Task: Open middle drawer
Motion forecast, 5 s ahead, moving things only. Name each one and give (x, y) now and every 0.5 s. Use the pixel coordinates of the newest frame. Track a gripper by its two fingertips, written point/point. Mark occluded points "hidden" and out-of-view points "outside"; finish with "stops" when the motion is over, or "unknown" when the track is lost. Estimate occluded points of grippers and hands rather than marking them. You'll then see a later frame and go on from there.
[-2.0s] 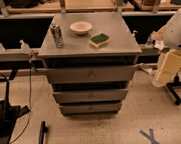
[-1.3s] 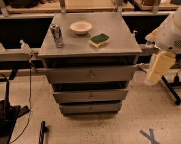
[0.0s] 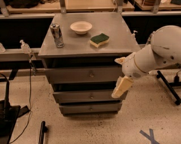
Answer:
robot gripper: (115, 60)/(113, 96) (112, 63)/(111, 99) (109, 70)/(108, 106) (110, 72)/(108, 106) (110, 75)/(107, 108) (110, 79)/(106, 109) (108, 83)/(103, 110) (107, 85)/(102, 112) (106, 88)/(102, 114) (104, 87)/(103, 112) (103, 85)/(102, 109)

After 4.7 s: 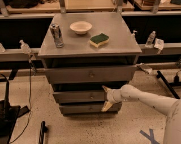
robot gripper: (103, 86)/(102, 111) (102, 85)/(102, 108) (103, 84)/(103, 107) (104, 84)/(103, 107) (104, 86)/(105, 111) (104, 90)/(107, 115) (106, 94)/(109, 119) (107, 91)/(109, 117) (105, 88)/(106, 114) (102, 87)/(104, 111) (102, 87)/(104, 111)

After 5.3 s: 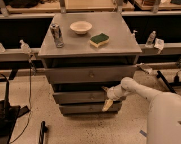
grey drawer with round knob: (90, 94) (91, 95) (91, 96) (91, 96) (91, 96) (91, 96) (91, 96) (91, 96) (91, 97) (91, 99) (91, 100)
robot gripper: (102, 87)/(104, 111) (105, 91)/(108, 116) (108, 95)/(113, 120) (109, 98)/(116, 122) (107, 95)/(113, 119) (106, 91)/(111, 115) (105, 91)/(109, 114) (105, 91)/(109, 115) (107, 93)/(110, 118) (109, 98)/(115, 123) (110, 101)/(118, 127)

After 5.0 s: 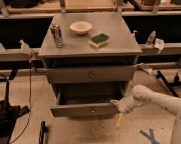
robot gripper: (110, 101)/(118, 127) (107, 97)/(113, 121) (104, 96)/(111, 120) (105, 98)/(112, 121) (106, 100)/(115, 123) (110, 102)/(119, 127) (112, 104)/(122, 130) (111, 103)/(121, 128) (108, 98)/(117, 122) (106, 100)/(115, 123) (105, 102)/(114, 125)

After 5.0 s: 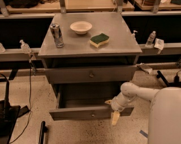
grey drawer with round knob: (91, 102) (91, 102) (92, 104) (92, 105) (92, 105) (92, 105) (92, 105) (92, 105) (92, 105) stops
robot gripper: (105, 102)/(114, 125) (105, 104)/(114, 130) (105, 107)/(115, 134) (106, 108)/(116, 135) (105, 107)/(116, 132) (103, 100)/(111, 121) (102, 98)/(105, 109) (104, 103)/(105, 107) (105, 106)/(106, 108) (107, 109)/(108, 111) (108, 110)/(109, 112)

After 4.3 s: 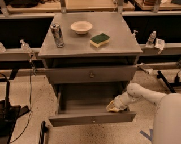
grey drawer with round knob: (92, 105) (92, 106) (92, 107) (92, 107) (92, 107) (92, 107) (92, 107) (92, 107) (92, 110) stops
robot gripper: (107, 108)/(108, 110) (108, 110)/(109, 112) (109, 111)/(110, 113) (109, 112)/(110, 114) (109, 112)/(110, 114) (109, 112)/(110, 114) (109, 112)/(110, 114) (109, 111)/(110, 114) (110, 102)/(111, 119) stops

